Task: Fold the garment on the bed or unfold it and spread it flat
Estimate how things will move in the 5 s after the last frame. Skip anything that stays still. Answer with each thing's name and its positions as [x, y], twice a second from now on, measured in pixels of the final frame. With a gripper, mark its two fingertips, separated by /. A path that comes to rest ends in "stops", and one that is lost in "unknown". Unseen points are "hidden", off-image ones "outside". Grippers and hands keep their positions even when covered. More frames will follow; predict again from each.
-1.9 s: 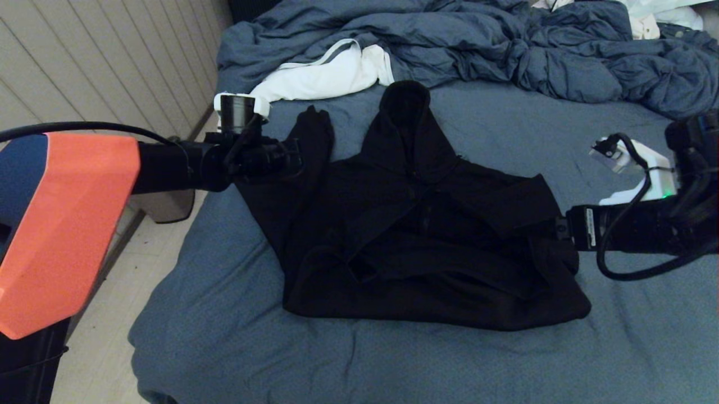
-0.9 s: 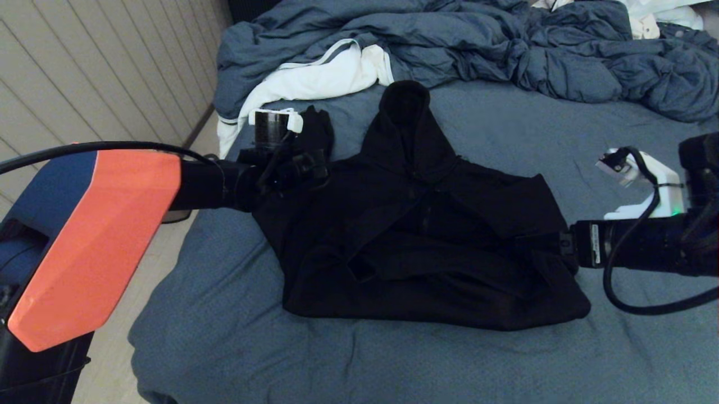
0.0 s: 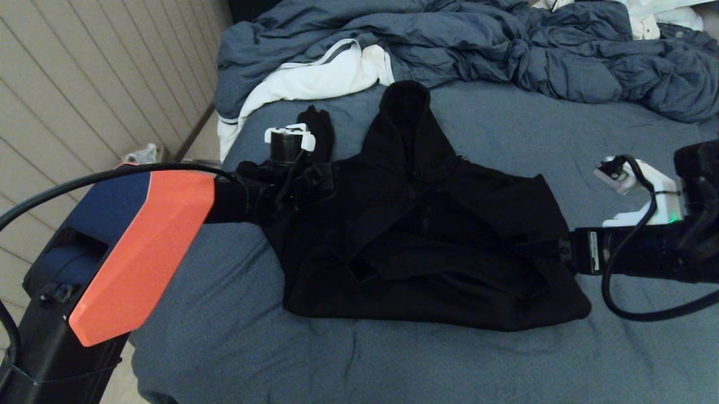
robot's left gripper: [307, 169]/[344, 166] [313, 170]/[333, 168] [319, 150]/[320, 150] [352, 137]/[354, 137] [357, 135]/[359, 135] [357, 176]/[358, 175] [344, 207]/[365, 208] [333, 188]/[376, 187] [338, 147]/[392, 141] [361, 161]/[412, 161] [364, 171]/[413, 176]
robot's right gripper: [523, 247]/[573, 245] [520, 249]/[569, 246] [521, 251]/[570, 248] [528, 252]/[578, 249] [536, 255]/[585, 251] [537, 255]/[586, 251] [533, 261]/[582, 257] [533, 263]/[582, 259] [534, 268]/[583, 264] [539, 277]/[587, 272] [541, 282]/[590, 277]

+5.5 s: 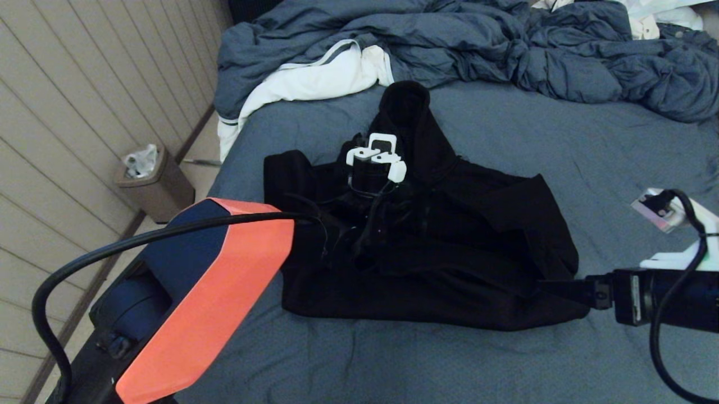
robot's left gripper: [377, 170]/[399, 173] [409, 151]/[411, 151] [401, 157]/[402, 157] [391, 162]/[392, 162] [361, 149]/[362, 149] [300, 162]/[301, 161] [284, 164]/[285, 164] [287, 161]/[288, 161] [284, 153]/[285, 153] stops
robot's right gripper: [542, 283]/[591, 277] [543, 283]/[592, 278] [545, 288]/[594, 282] [546, 291]/[595, 285] [547, 270]/[596, 264] outside/[496, 378] outside outside [483, 382]/[530, 339] [651, 338]/outside outside

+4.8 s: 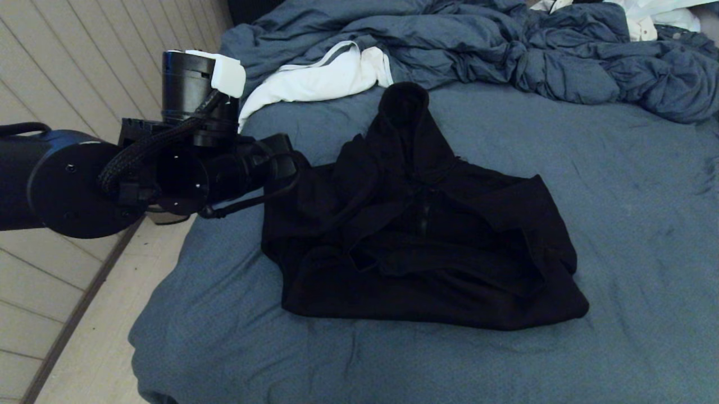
robot's left gripper: [284, 156]/[285, 156] [283, 158]/[284, 157] [282, 156]/[284, 156] [281, 153]/[282, 152] [280, 155]/[281, 155] [295, 159]/[297, 158] [305, 163]/[306, 163] [331, 160]/[332, 160] [329, 169]/[330, 168] [319, 162]/[320, 162] [343, 142]/[344, 142]

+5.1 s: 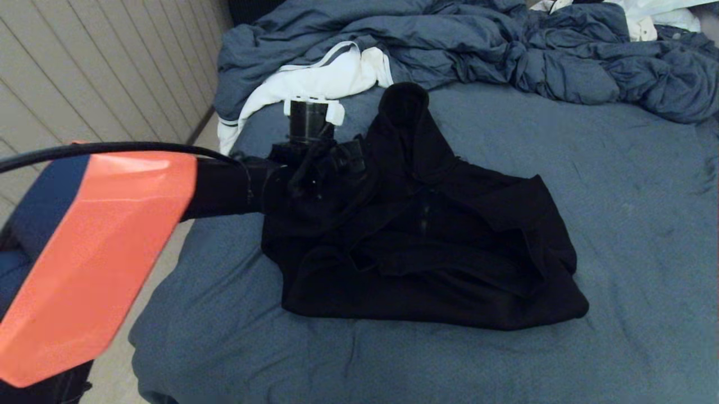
robot's left gripper: [352, 148]/[353, 148] [366, 153]/[384, 150] [374, 173]/[412, 171] [371, 182]/[414, 181] [380, 177]/[404, 176] [385, 173]/[385, 173] [380, 153]/[381, 153] [369, 157]/[389, 157] [364, 166]/[400, 167] [358, 173]/[400, 178] [347, 173]/[389, 179]

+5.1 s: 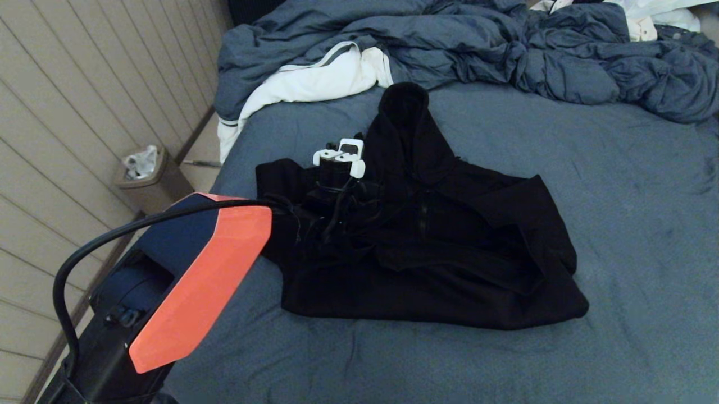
robot's left gripper: [347, 173]/[386, 178] [365, 175]/[367, 175] [378, 144]/[380, 144] [406, 165]/[408, 165] [409, 173]/[411, 173] [397, 177]/[417, 179] [397, 176]/[438, 178] [412, 168]/[472, 170] [339, 154]/[380, 154] [230, 231]/[232, 231] [72, 286]/[74, 285]

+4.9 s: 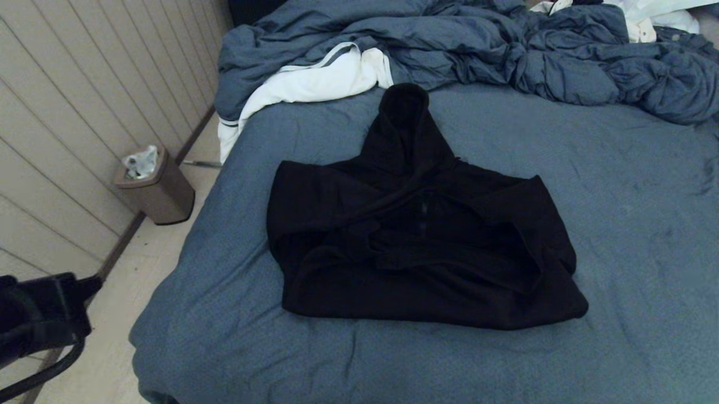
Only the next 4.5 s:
robot's left gripper: [94, 276]/[96, 276] outside outside [57, 241]/[59, 240] [249, 222]/[250, 222] [308, 225]/[347, 223] [351, 252]/[409, 253] [355, 248]/[416, 247] [348, 241]/[403, 239] [374, 236]/[383, 236]
robot's right gripper: outside outside outside [664, 258]/[666, 258] [603, 263]/[605, 263] [595, 268]/[597, 268] [594, 257]/[596, 257] [595, 261]/[597, 261] [592, 260]/[594, 260] [583, 259]/[585, 259]

